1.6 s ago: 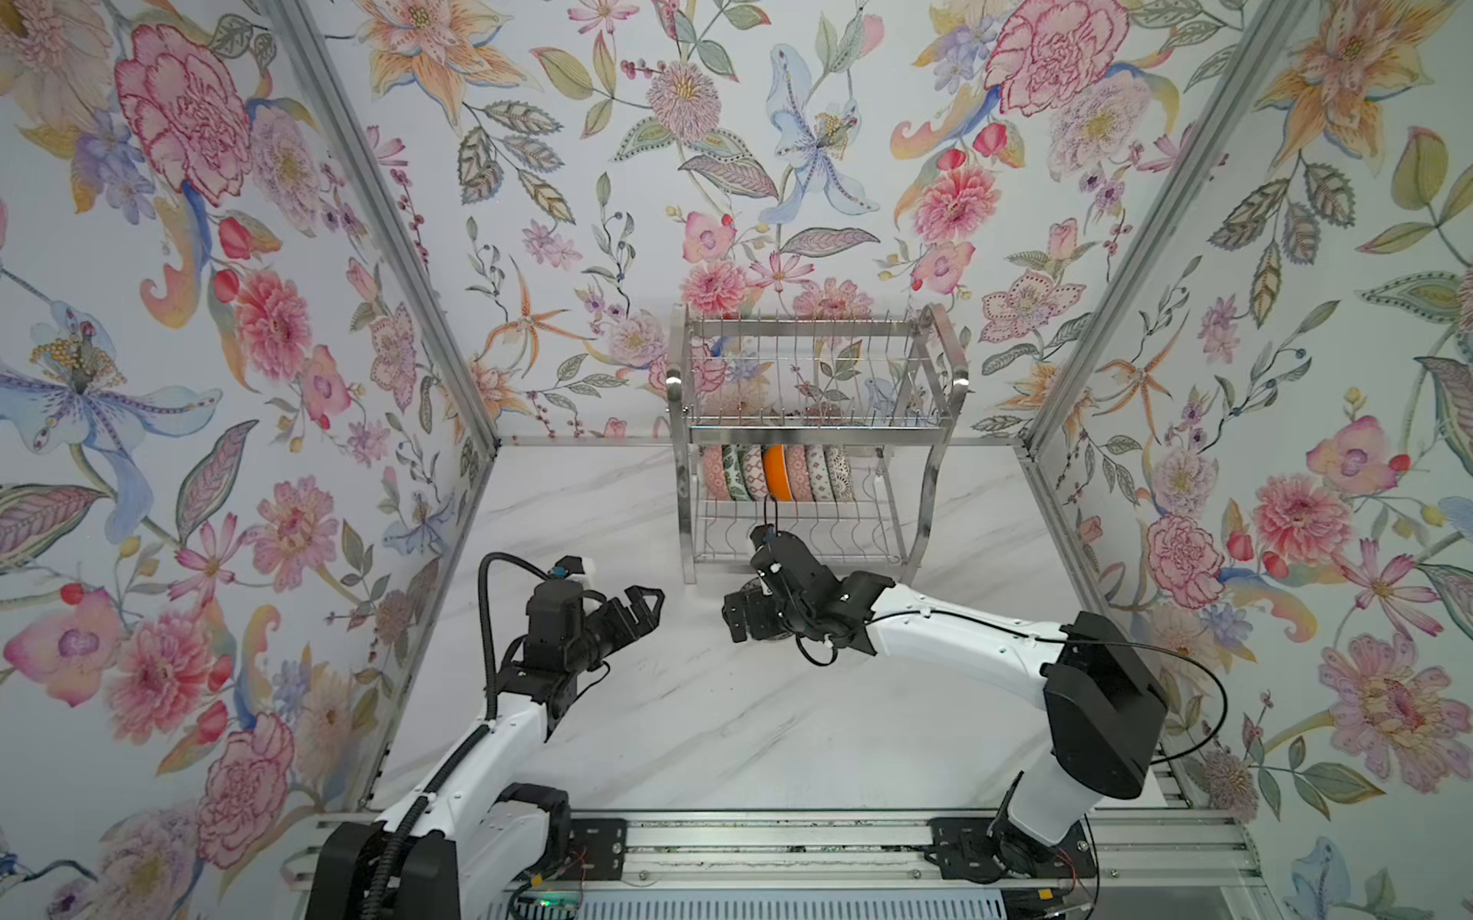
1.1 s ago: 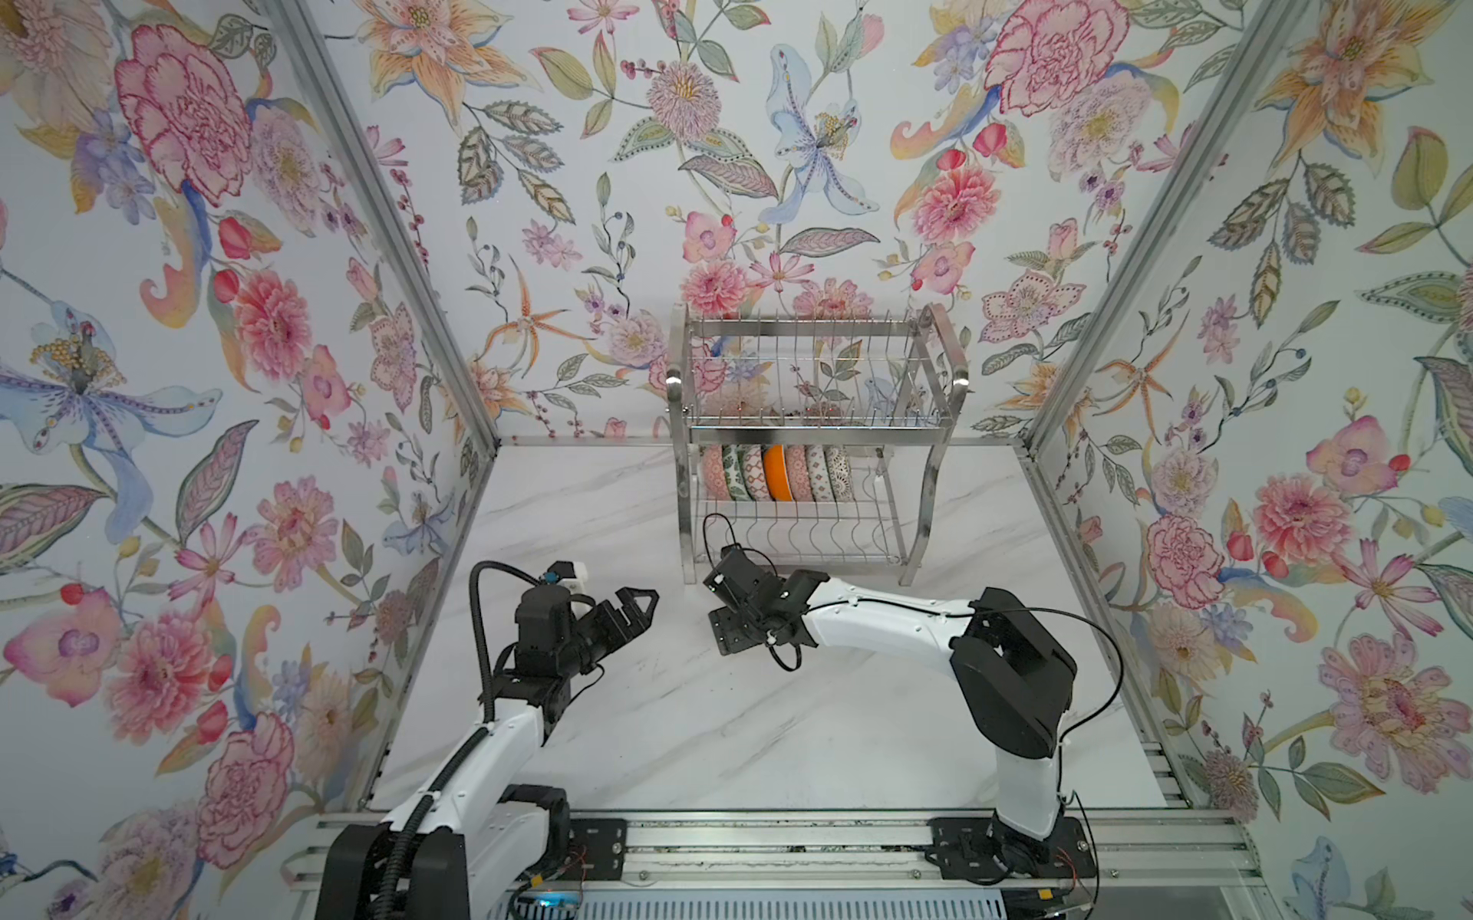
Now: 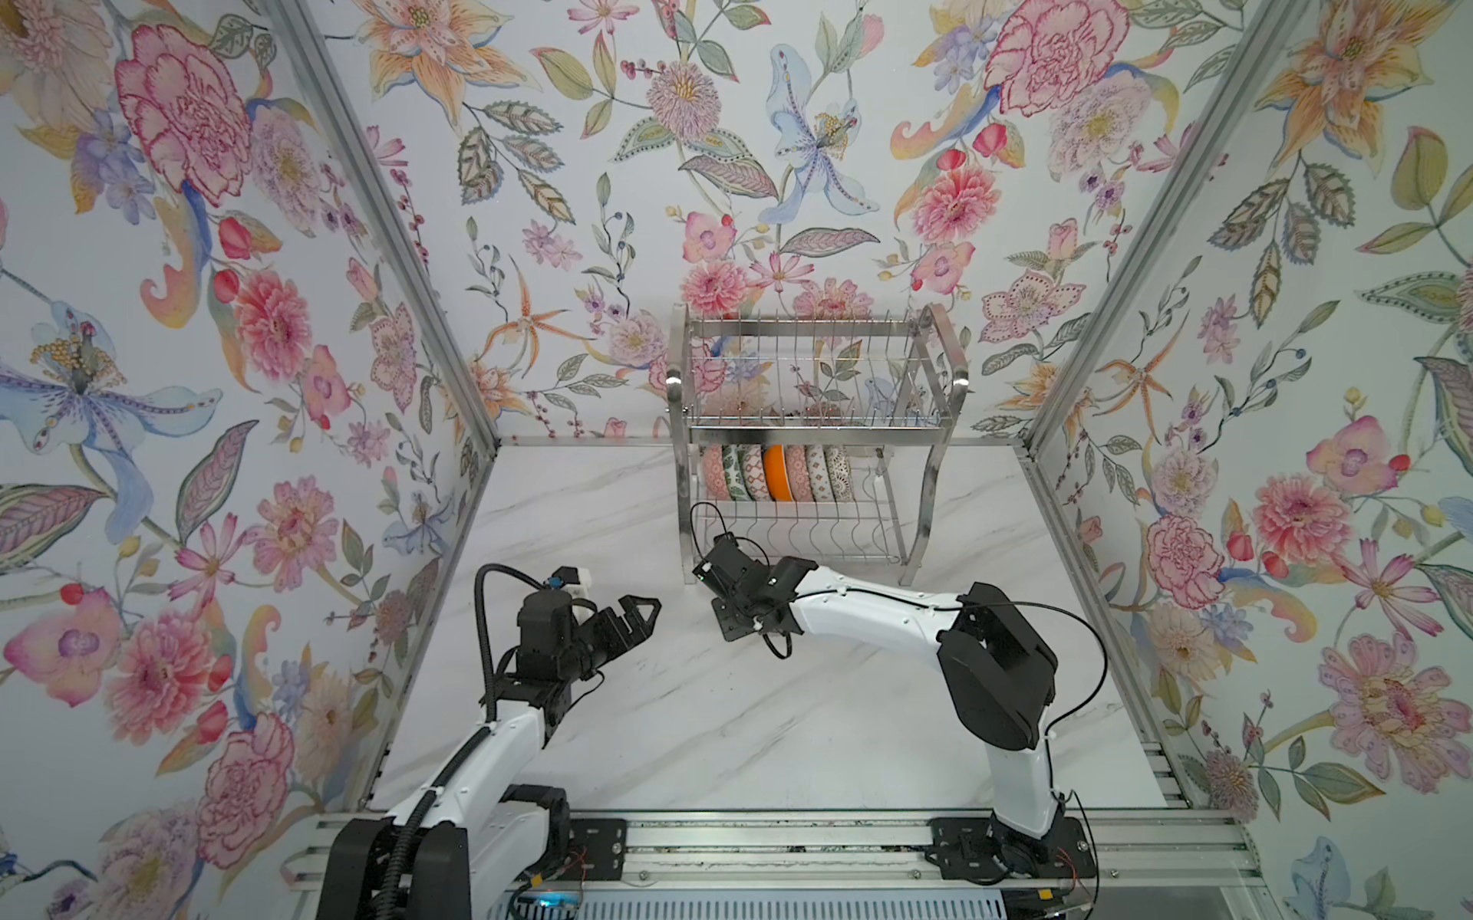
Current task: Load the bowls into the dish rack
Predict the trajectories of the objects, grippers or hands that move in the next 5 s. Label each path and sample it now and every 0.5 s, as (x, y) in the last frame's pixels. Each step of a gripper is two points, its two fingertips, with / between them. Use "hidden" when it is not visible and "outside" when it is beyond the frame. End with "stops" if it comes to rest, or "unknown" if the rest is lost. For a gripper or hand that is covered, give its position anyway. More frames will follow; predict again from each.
pink bowl with patterned interior: (739, 614) (812, 608) (886, 602) (954, 586) (985, 544) (963, 493) (923, 467) (891, 466) (874, 468) stops
left gripper: (660, 600)/(651, 630) (709, 591)/(697, 623) (758, 581)/(743, 616) (812, 566)/(797, 602) (856, 546)/(841, 581) stops
right gripper: (716, 605)/(725, 621) (789, 595)/(798, 609) (863, 585)/(870, 598) (933, 564)/(942, 575) (974, 516)/(984, 525) (963, 464)/(972, 473) (935, 443)/(941, 452) (905, 445)/(910, 453) (885, 446)/(892, 454) stops

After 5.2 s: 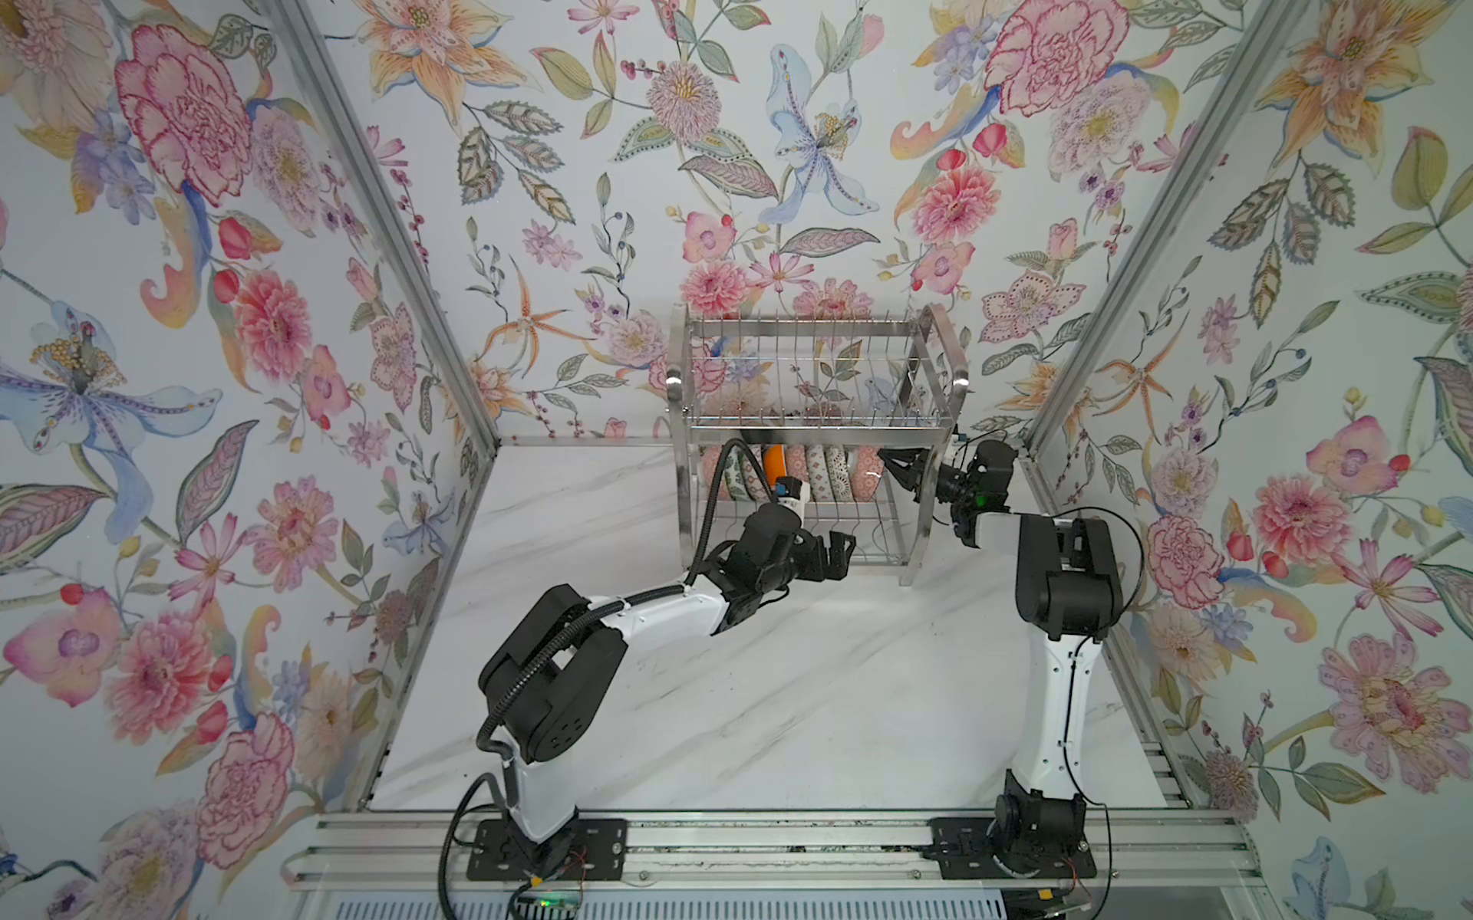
left gripper: (854, 536)/(845, 573) (854, 536)/(845, 573) (854, 537)/(845, 574) (854, 538)/(845, 575) (853, 538)/(844, 575) (846, 542)/(835, 582) (815, 554)/(806, 599) (754, 551)/(749, 603) (608, 518)/(551, 557) (520, 544)/(467, 593) (538, 552)/(475, 585)
right gripper: (875, 451)/(881, 458) (872, 452)/(879, 459) (868, 454)/(875, 461) (865, 457)/(872, 464) (864, 461)/(872, 470) (893, 459)/(899, 476) (944, 454)/(960, 487) (975, 459)/(1001, 495) (992, 491)/(980, 526) (967, 552)/(1040, 583) (980, 564)/(1059, 594)

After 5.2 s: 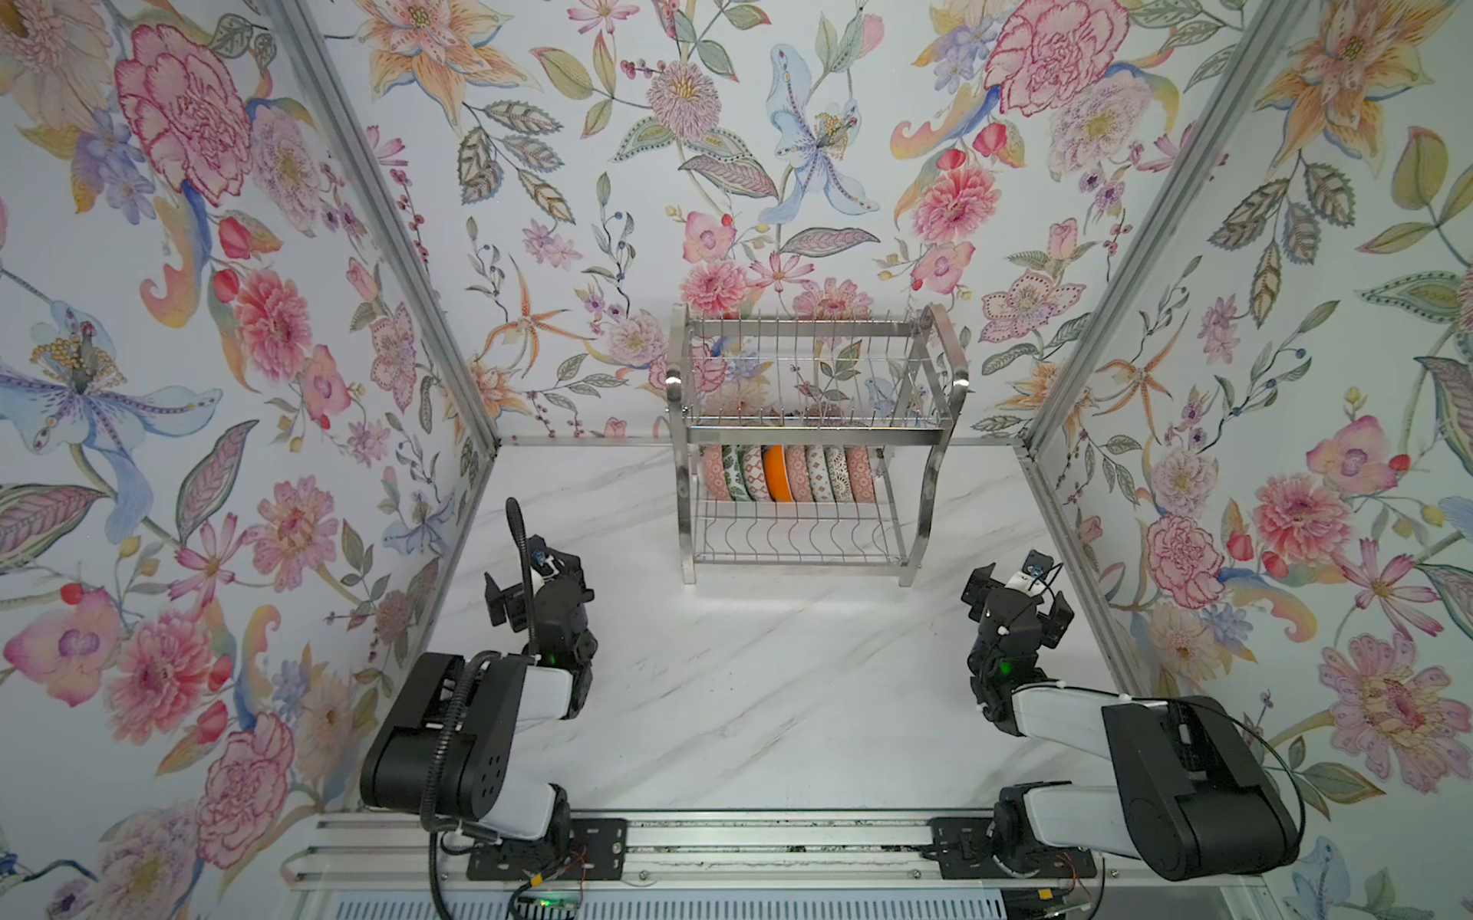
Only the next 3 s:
right gripper: (992, 563)/(1061, 593) (995, 566)/(1063, 591) (982, 563)/(1053, 575) (963, 573)/(1032, 586) (961, 568)/(1031, 582) (953, 556)/(1024, 570) (953, 559)/(1022, 570)

